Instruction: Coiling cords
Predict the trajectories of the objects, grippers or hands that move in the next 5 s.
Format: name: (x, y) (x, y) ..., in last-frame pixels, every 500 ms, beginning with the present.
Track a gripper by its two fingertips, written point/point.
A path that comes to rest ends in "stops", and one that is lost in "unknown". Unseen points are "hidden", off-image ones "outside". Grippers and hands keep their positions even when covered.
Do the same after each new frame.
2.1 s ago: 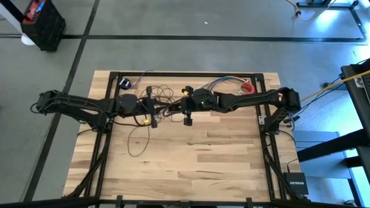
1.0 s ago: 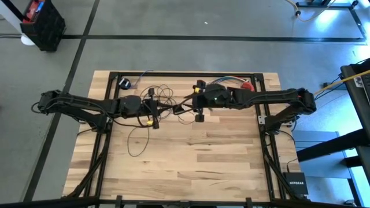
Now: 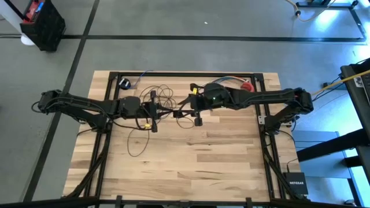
black power adapter: (178, 114) (178, 113) (179, 102) (179, 92) (180, 81) (179, 83) (179, 86) (180, 88) (185, 91) (190, 94) (188, 94)
robot's left gripper: (173, 111)/(173, 111) (173, 110)/(173, 110) (168, 101)/(169, 106) (181, 106)/(182, 111) (192, 96)/(193, 101) (190, 98)/(192, 102) (189, 93)/(190, 94) (184, 88)/(185, 89) (177, 88)/(177, 88) (175, 87)/(175, 88) (180, 94)/(181, 95)
robot's right gripper: (178, 110)/(178, 104) (179, 109)/(179, 108) (180, 91)/(180, 91) (184, 77)/(184, 77) (184, 78)/(184, 78) (184, 78)/(184, 78) (183, 80)/(183, 79) (184, 90)/(184, 89) (193, 97)/(193, 97) (195, 93)/(195, 93) (193, 93)/(193, 92)

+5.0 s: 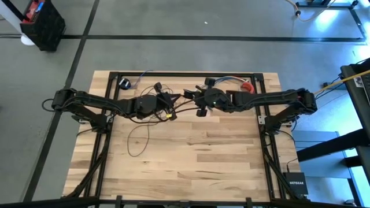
black power adapter: (188, 94) (185, 93) (182, 92) (179, 92) (177, 96) (175, 100) (174, 105) (174, 106) (174, 104) stops
robot's left gripper: (180, 94)/(181, 95) (181, 94)/(181, 94) (181, 96)/(184, 101) (175, 101)/(178, 107) (171, 99)/(173, 105) (171, 103)/(173, 109) (170, 103)/(172, 109) (170, 105)/(172, 111) (172, 106)/(172, 107) stops
robot's right gripper: (193, 93)/(193, 92) (190, 91)/(190, 91) (183, 91)/(183, 90) (184, 91)/(184, 91) (182, 96)/(182, 96) (180, 98)/(180, 98) (178, 102)/(178, 102) (178, 103)/(178, 102) (177, 101)/(177, 101) (177, 100)/(178, 99) (177, 101)/(178, 95)

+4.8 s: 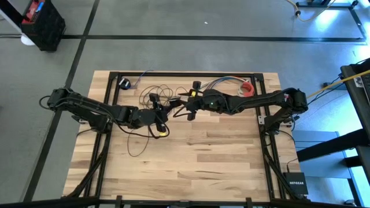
black power adapter: (175, 102) (175, 102) (177, 104) (179, 107) (182, 110) (182, 110) (182, 110) (182, 110) (181, 108) (183, 102) (189, 87)
robot's left gripper: (173, 105)/(173, 105) (173, 105)/(173, 105) (173, 105)/(173, 105) (177, 112)/(177, 112) (178, 113)/(178, 113) (178, 113)/(178, 113) (178, 113)/(178, 113) (178, 113)/(178, 113) (178, 113)/(178, 113) (178, 108)/(178, 110) (183, 106)/(186, 112)
robot's right gripper: (177, 102)/(178, 97) (178, 100)/(179, 94) (186, 96)/(188, 90) (192, 109)/(191, 102) (187, 106)/(186, 99) (185, 107)/(185, 101) (184, 107)/(184, 101) (184, 108)/(184, 102) (184, 106)/(184, 105) (185, 98)/(185, 98) (193, 85)/(193, 85)

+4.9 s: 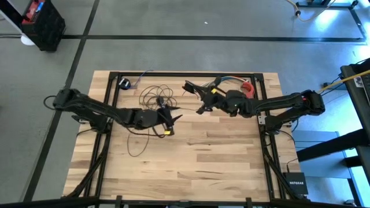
black power adapter: (189, 87) (189, 87) (189, 87) (188, 88) (188, 90) (187, 91) (187, 92) (186, 94) (187, 96) (191, 97) (191, 97)
robot's left gripper: (179, 108)/(181, 114) (191, 96)/(194, 101) (199, 97)/(201, 103) (194, 91)/(194, 92) (181, 82)/(181, 82) (190, 94)/(191, 96) (190, 95)/(193, 101) (190, 95)/(193, 101) (194, 99)/(196, 105) (195, 103)/(197, 109) (196, 104)/(197, 111)
robot's right gripper: (193, 86)/(193, 86) (193, 86)/(193, 85) (193, 86)/(193, 85) (192, 87)/(192, 87) (192, 88)/(192, 87) (192, 88)/(192, 88) (192, 88)/(192, 88) (189, 93)/(189, 93) (191, 94)/(191, 93) (197, 96)/(197, 95) (197, 94)/(197, 94)

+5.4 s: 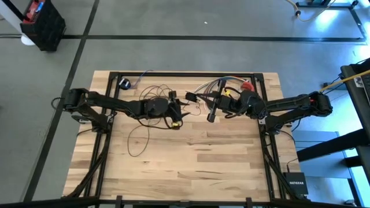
black power adapter: (191, 97) (191, 97) (191, 97) (191, 97) (191, 96) (191, 96) (191, 96) (190, 98) (190, 97) (188, 94) (184, 90)
robot's left gripper: (189, 105)/(190, 112) (197, 107)/(198, 114) (199, 111)/(199, 118) (198, 110)/(199, 117) (196, 103)/(197, 110) (198, 104)/(199, 110) (198, 105)/(198, 105) (187, 90)/(187, 91) (173, 83)/(173, 83) (172, 82)/(172, 82) (174, 87)/(175, 87)
robot's right gripper: (196, 95)/(196, 94) (196, 94)/(196, 94) (196, 95)/(196, 94) (196, 94)/(196, 94) (196, 94)/(196, 94) (196, 94)/(196, 94) (196, 94)/(196, 94) (195, 96)/(196, 95) (195, 95)/(195, 95) (195, 92)/(195, 92) (187, 88)/(187, 88)

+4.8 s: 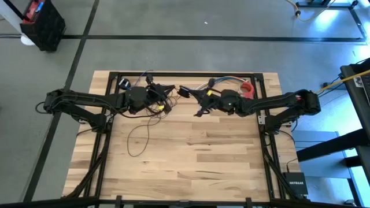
black power adapter: (184, 92) (183, 86) (183, 87) (182, 87) (181, 85) (182, 85) (186, 88) (187, 93) (185, 96) (183, 100) (183, 105)
robot's left gripper: (174, 86)/(175, 86) (174, 91)/(174, 91) (184, 92)/(184, 92) (188, 95)/(189, 95) (191, 97)/(191, 97) (187, 94)/(187, 94) (186, 91)/(186, 92) (177, 85)/(177, 85) (170, 78)/(170, 78) (171, 82)/(171, 83) (173, 95)/(173, 95)
robot's right gripper: (190, 91)/(190, 90) (189, 84)/(189, 84) (187, 85)/(187, 85) (187, 85)/(187, 84) (186, 83)/(186, 83) (187, 83)/(188, 83) (192, 88)/(192, 87) (193, 93)/(193, 92) (193, 96)/(193, 95) (189, 97)/(189, 97) (189, 105)/(189, 105)

